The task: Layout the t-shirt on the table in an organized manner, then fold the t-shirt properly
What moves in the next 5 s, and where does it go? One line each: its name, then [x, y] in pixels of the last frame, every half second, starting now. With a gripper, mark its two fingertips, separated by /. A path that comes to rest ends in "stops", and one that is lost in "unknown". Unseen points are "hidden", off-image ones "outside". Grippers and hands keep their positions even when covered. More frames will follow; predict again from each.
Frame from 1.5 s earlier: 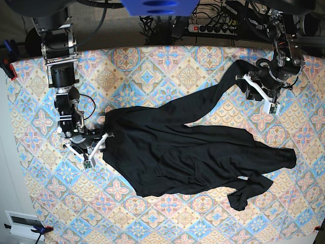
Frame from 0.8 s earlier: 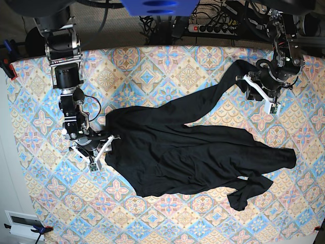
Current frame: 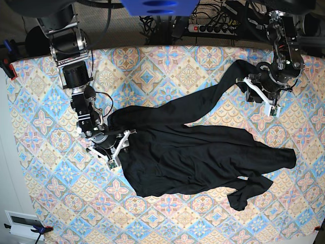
black long-sleeved t-shirt: [192, 148] [192, 148] [192, 148] [195, 148] [189, 148] [184, 149] [180, 149] [178, 149] stops
robot's right gripper: [127, 147]/[117, 151] [133, 167]/[122, 172] [125, 148]/[115, 151] [139, 144]/[131, 148] [113, 155]/[112, 155] [96, 158]/[94, 159] [93, 159]/[89, 160] [91, 150]/[86, 151] [81, 153]/[81, 153] [57, 149]/[57, 149] [71, 149]/[63, 149]

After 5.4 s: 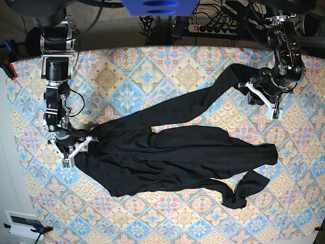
robot's right gripper: [85, 151]/[76, 151] [93, 145]/[80, 146] [79, 152]/[78, 152] [76, 141]/[73, 141] [84, 150]/[76, 150] [85, 157]/[77, 157] [92, 155]/[81, 155] [86, 159]/[83, 159] [88, 149]/[82, 150] [87, 149]/[80, 150] [83, 152]/[82, 152]

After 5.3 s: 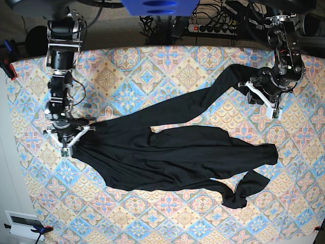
black long-sleeved t-shirt: [174, 148] [165, 145] [159, 143] [159, 142] [158, 142] [158, 142] [157, 142] [157, 142] [157, 142] [160, 141] [163, 139]
robot's left gripper: [255, 103]/[248, 102] [255, 103]/[248, 103] [251, 129]/[244, 129] [258, 140]/[252, 142] [258, 148]/[253, 151] [269, 205]/[268, 205] [282, 205]/[271, 209] [243, 147]/[231, 150] [217, 148]/[207, 151] [215, 160]/[214, 161] [226, 125]/[226, 125]
robot's right gripper: [77, 143]/[76, 143] [60, 135]/[60, 135] [61, 129]/[60, 129] [62, 123]/[61, 123] [62, 124]/[61, 124] [59, 127]/[59, 127] [60, 118]/[59, 118] [60, 118]/[59, 118] [67, 119]/[66, 119] stops

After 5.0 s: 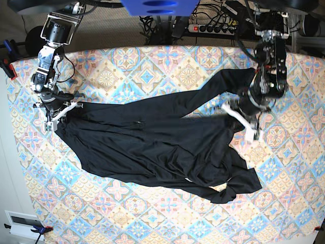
black long-sleeved t-shirt: [163, 139] [164, 136] [164, 136] [164, 136] [167, 140] [176, 138] [176, 134] [170, 131] [160, 129] [155, 129] [154, 127]
robot's left gripper: [227, 130]/[226, 130] [231, 98]/[227, 97] [256, 105]/[247, 107] [233, 105]/[226, 107] [278, 135]/[278, 135] [306, 135]/[306, 135] [293, 99]/[292, 100] [291, 93]/[286, 95] [269, 138]/[263, 142] [240, 152]/[233, 155] [226, 141]/[225, 141]
robot's right gripper: [66, 119]/[66, 119] [67, 119]/[66, 119] [67, 119]/[66, 119] [67, 119]/[66, 119] [68, 119]/[67, 119] [74, 128]/[74, 128] [75, 119]/[74, 120] [58, 116]/[57, 116] [45, 112]/[45, 112] stops

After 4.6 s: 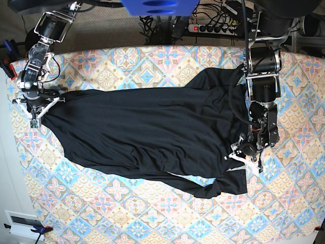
black long-sleeved t-shirt: [155, 129] [154, 127] [153, 126] [152, 124] [154, 124] [158, 126] [163, 127] [166, 128] stops
robot's left gripper: [238, 153]/[232, 155] [237, 143]/[236, 143] [261, 115]/[259, 115] [272, 129]/[260, 132] [258, 126]/[246, 129] [248, 130]/[241, 131] [263, 159]/[262, 160] [280, 182]/[277, 183] [280, 184]/[269, 188] [256, 160]/[247, 163] [243, 161]/[241, 161]
robot's right gripper: [43, 111]/[42, 111] [42, 111]/[42, 111] [43, 111]/[43, 111] [46, 111]/[46, 111] [48, 111]/[47, 111] [48, 111]/[47, 111] [48, 111]/[47, 111] [53, 118]/[53, 118] [64, 123]/[63, 123] stops

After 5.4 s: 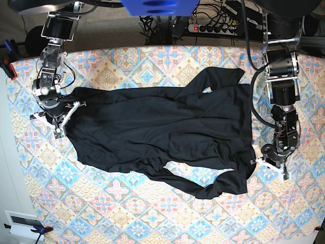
black long-sleeved t-shirt: [168, 128] [168, 128] [168, 128] [169, 128] [176, 132] [180, 135] [182, 136] [183, 137] [183, 137] [185, 136] [187, 135]
robot's left gripper: [268, 166]/[267, 166] [247, 167]/[241, 168] [250, 154]/[240, 157] [238, 159]/[237, 159] [268, 169]/[267, 170] [274, 190]/[271, 191] [274, 152]/[265, 156] [261, 111]/[252, 114] [251, 111]/[246, 114] [268, 121]/[267, 121] [268, 104]/[265, 104]
robot's right gripper: [63, 123]/[63, 123] [64, 123]/[63, 124] [63, 123]/[63, 123] [63, 124]/[63, 124] [64, 123]/[63, 123] [74, 132]/[74, 133] [75, 130]/[75, 130] [76, 127]/[75, 128] [75, 128]/[75, 128] [76, 124]/[75, 125] [76, 124]/[75, 125]

